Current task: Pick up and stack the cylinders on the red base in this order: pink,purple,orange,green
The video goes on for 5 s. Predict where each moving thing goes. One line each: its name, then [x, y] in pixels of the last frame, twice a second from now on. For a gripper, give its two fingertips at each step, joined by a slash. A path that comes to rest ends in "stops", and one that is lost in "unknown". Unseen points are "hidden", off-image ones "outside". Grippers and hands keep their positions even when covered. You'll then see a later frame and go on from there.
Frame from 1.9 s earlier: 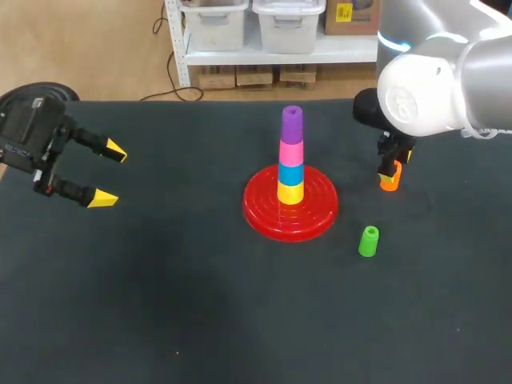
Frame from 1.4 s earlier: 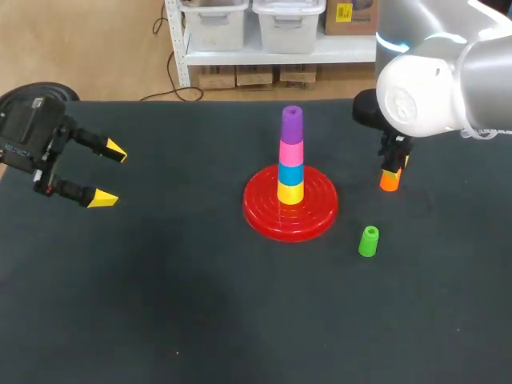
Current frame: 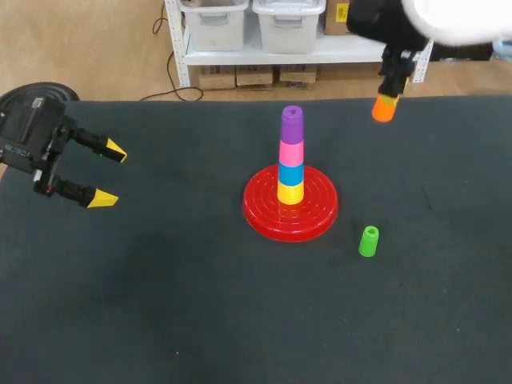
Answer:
orange cylinder: [386, 105] [358, 75] [331, 83] [304, 91] [300, 93] [296, 93] [295, 93] [295, 96] [293, 99] [295, 104] [294, 104]
robot's right gripper: [390, 105]/[396, 94] [360, 66]/[365, 53] [326, 79]/[330, 67] [310, 87]/[313, 76] [304, 89]/[306, 79] [300, 89]/[302, 80] [299, 82]/[302, 73] [299, 92]/[302, 83] [298, 93]/[300, 84] [300, 100]/[302, 91] [298, 100]/[301, 90]

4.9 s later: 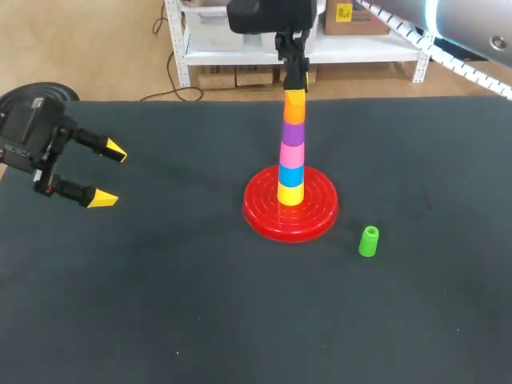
robot's right gripper: [299, 102]/[302, 92] [300, 96]/[308, 73] [349, 130]/[368, 98] [367, 171]/[387, 138] [364, 196]/[383, 165] [363, 224]/[380, 190] [361, 244]/[381, 211] [363, 254]/[384, 219] [362, 259]/[384, 226] stops

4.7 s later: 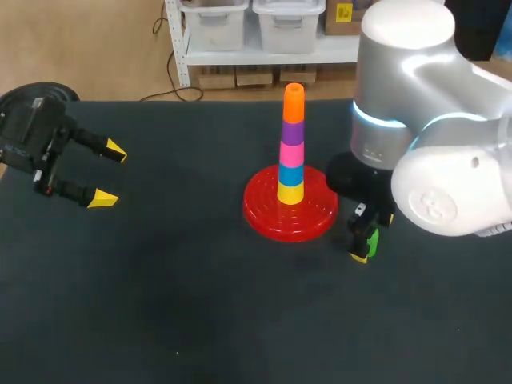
green cylinder: [369, 241] [368, 240] [367, 239] [366, 231] [366, 171] [338, 109] [319, 85] [306, 79] [300, 75] stops
robot's right gripper: [362, 258]/[384, 224] [362, 255]/[380, 228] [369, 241]/[375, 232] [366, 232]/[373, 222] [365, 174]/[372, 162] [342, 106]/[347, 93] [322, 84]/[327, 72] [307, 75]/[311, 65] [299, 71]/[303, 61] [299, 72]/[303, 63] [301, 75]/[304, 66]

